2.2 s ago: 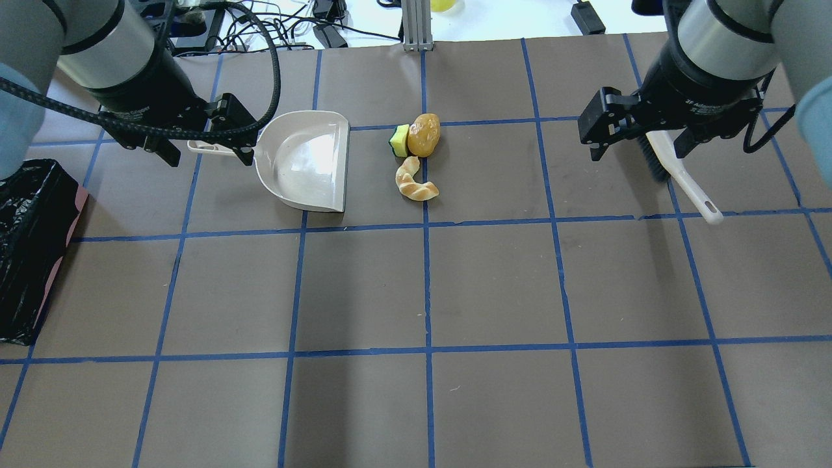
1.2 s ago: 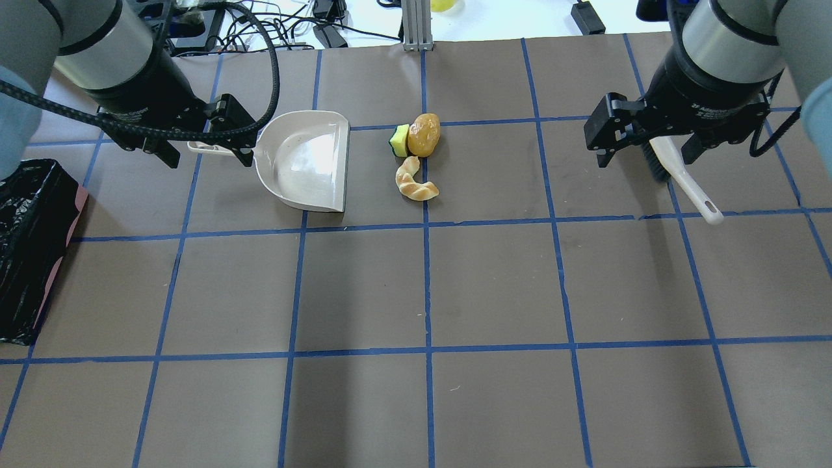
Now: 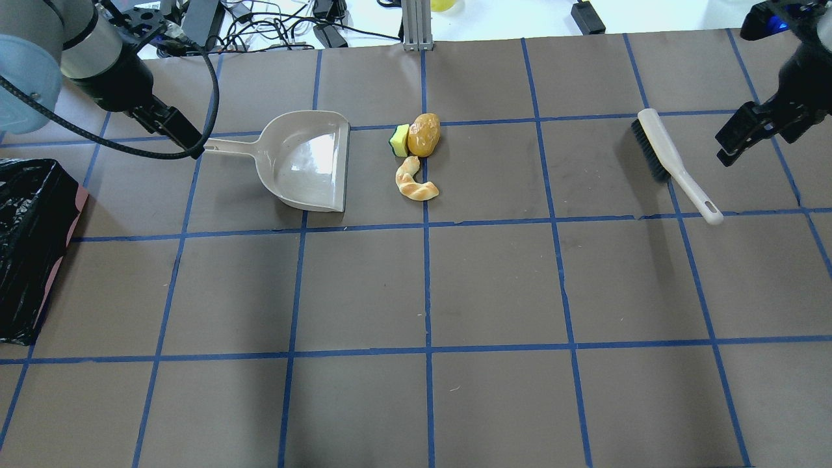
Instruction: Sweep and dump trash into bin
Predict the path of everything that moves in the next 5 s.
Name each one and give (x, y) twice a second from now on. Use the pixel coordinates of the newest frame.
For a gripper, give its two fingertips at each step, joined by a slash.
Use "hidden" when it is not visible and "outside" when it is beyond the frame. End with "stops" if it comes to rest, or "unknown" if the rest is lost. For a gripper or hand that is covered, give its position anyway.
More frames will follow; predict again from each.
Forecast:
white hand brush with black bristles: (668, 159) (668, 159) (668, 159) (668, 159) (668, 159) (668, 159) (668, 159) (667, 161) (667, 153) (628, 139) (565, 143)
robot's left gripper: (159, 132)/(200, 156) (176, 125)/(202, 157) (182, 122)/(194, 160) (197, 129)/(206, 167) (205, 130)/(213, 167) (209, 124)/(210, 163) (221, 128)/(215, 165) (221, 131)/(215, 166) (221, 138)/(217, 167) (222, 147)/(219, 168) (223, 152)/(221, 164)
robot's right gripper: (724, 160)/(783, 140) (718, 158)/(768, 139) (698, 168)/(742, 152) (683, 183)/(726, 172) (677, 197)/(717, 187) (679, 204)/(712, 195) (679, 207)/(710, 199) (689, 208)/(700, 205) (687, 199)/(699, 196) (640, 184)/(653, 182) (571, 189)/(584, 188)

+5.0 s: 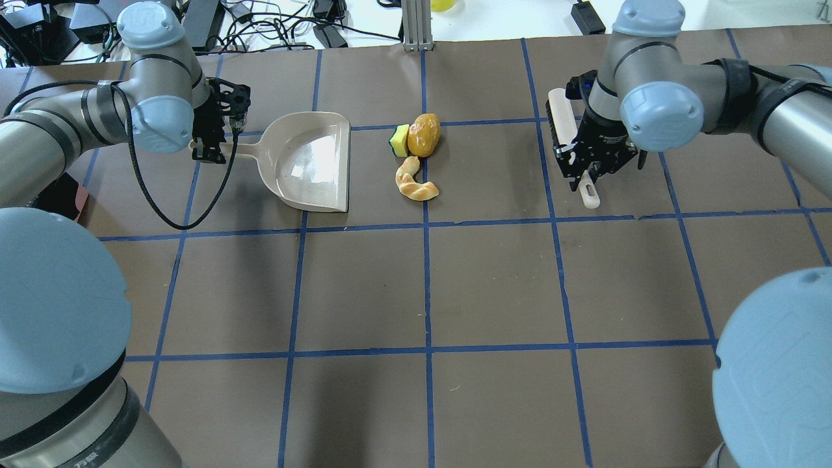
white hand brush with black bristles: (568, 142) (527, 152) (491, 157) (461, 155) (429, 156) (386, 160) (359, 162) (337, 163) (330, 169) (362, 187) (382, 201)
yellow-green sponge: (400, 140) (400, 140) (400, 140) (399, 140) (391, 140) (347, 147) (322, 150) (303, 153) (291, 155) stops
brown potato-shaped bun: (424, 134) (424, 134) (424, 134) (422, 134) (411, 133) hidden hidden hidden hidden hidden (320, 135)
croissant: (413, 182) (413, 182) (413, 182) (413, 182) (412, 182) (396, 185) (386, 186) (380, 187) (376, 187) hidden hidden
robot's right gripper: (576, 188)/(589, 187) (525, 197)/(538, 198) (489, 199)/(503, 199) (457, 198)/(470, 198) (422, 200)/(435, 201) (379, 205)/(391, 207) (338, 213)/(351, 215) (311, 210)/(324, 213) (310, 209)/(324, 212) (338, 227)/(352, 230) (372, 256)/(385, 261)

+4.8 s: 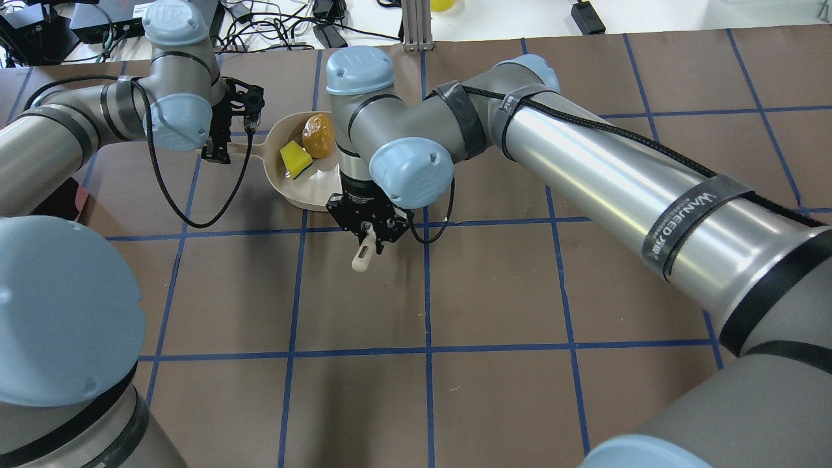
beige dustpan: (304, 159) (304, 159) (304, 159) (304, 159) (304, 159) (304, 159) (304, 159) (304, 158) (304, 155) (268, 136) (172, 127)
white hand brush with black bristles: (382, 199) (382, 205) (380, 209) (363, 191) (343, 174) (322, 169) (306, 175) (325, 173) (385, 149) (498, 134) (594, 131)
yellow-green sponge: (295, 159) (295, 159) (295, 159) (295, 158) (294, 157) (287, 155) hidden hidden (290, 153) (253, 139) (160, 132)
brown potato-shaped bun: (320, 135) (320, 135) (320, 135) (320, 135) (318, 134) hidden hidden hidden (312, 126) (273, 107) (182, 98)
croissant: hidden hidden hidden hidden hidden hidden hidden hidden (321, 165) (284, 148) (191, 140)
robot's left gripper: (227, 152)/(225, 165) (227, 152)/(225, 165) (227, 152)/(225, 165) (227, 152)/(225, 165) (227, 152)/(225, 165) (228, 152)/(225, 165) (228, 152)/(226, 165) (228, 152)/(226, 165) (226, 150)/(225, 163) (194, 143)/(193, 156) (96, 127)/(95, 140)
robot's right gripper: (365, 248)/(379, 251) (371, 264)/(384, 269) (358, 254)/(371, 259) (345, 233)/(357, 238) (322, 215)/(335, 220) (298, 209)/(311, 214) (280, 216)/(293, 222) (300, 221)/(314, 226) (372, 198)/(386, 202) (491, 184)/(506, 186) (601, 173)/(616, 174)

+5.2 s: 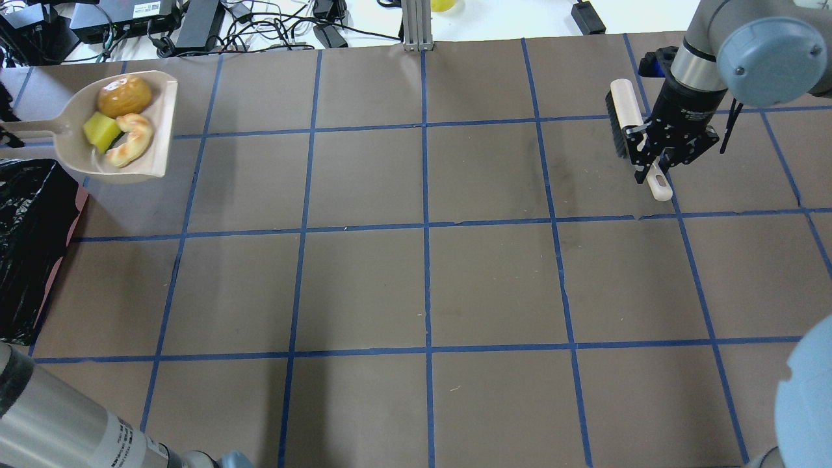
beige dustpan: (110, 126) (44, 151) hidden hidden hidden hidden hidden hidden hidden hidden hidden
white hand brush with black bristles: (634, 133) (655, 147) (660, 154) (661, 155) (662, 157) (664, 157) stops
yellow-green sponge: (101, 131) (27, 153) hidden hidden hidden hidden hidden hidden hidden hidden hidden
brown potato-shaped bun: (125, 96) (53, 118) hidden hidden hidden (1, 207) (12, 198) (25, 189) stops
croissant: (131, 139) (55, 164) hidden hidden hidden hidden hidden hidden hidden hidden hidden
robot's left gripper: (24, 133)/(20, 148) outside outside outside outside outside outside outside outside outside outside
robot's right gripper: (637, 180)/(652, 181) (666, 198)/(680, 197) (668, 201)/(682, 200) (670, 202)/(684, 201) (671, 204)/(684, 203) (673, 200)/(687, 200) (663, 187)/(712, 184) (676, 167)/(731, 164) (674, 130)/(740, 127) (618, 127)/(686, 121) (604, 134)/(673, 127)

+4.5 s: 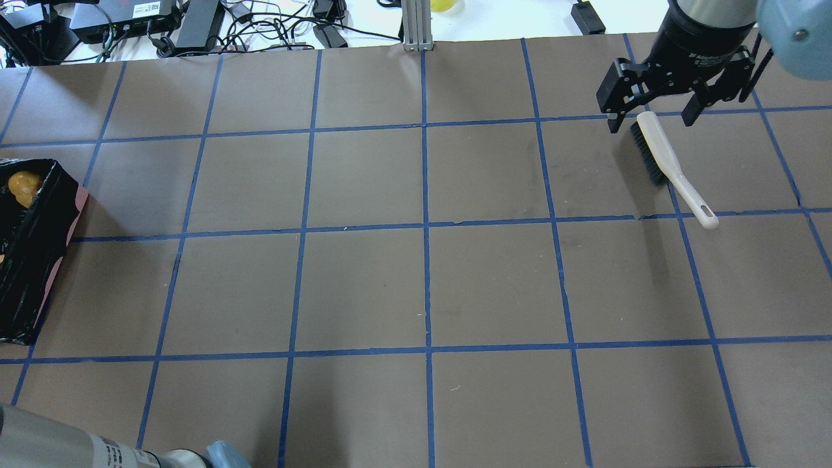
robot's left gripper: outside outside outside outside outside outside outside outside outside outside (80, 117)/(78, 133)
robot's right gripper: (614, 128)/(682, 122) (605, 134)/(673, 127) (609, 132)/(680, 125) (602, 135)/(673, 126) (586, 139)/(656, 130) (585, 140)/(655, 130) (585, 148)/(654, 139) stops

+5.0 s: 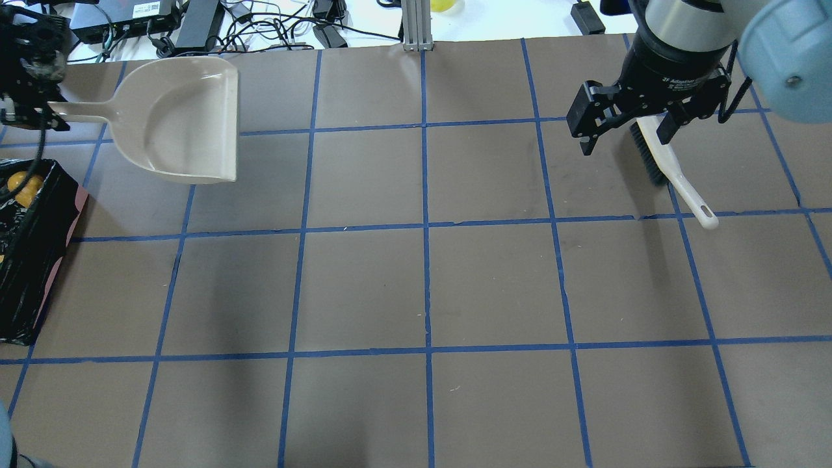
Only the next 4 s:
beige dustpan: (172, 118) (257, 132) (297, 140) (304, 155) (304, 163) stops
robot's left gripper: (69, 114)/(67, 131) (182, 144)/(183, 158) (216, 146)/(216, 159) (230, 154)/(229, 167) (221, 158)/(219, 171) (224, 146)/(221, 170) (248, 115)/(258, 154) (263, 123)/(293, 153) (233, 138)/(280, 157)

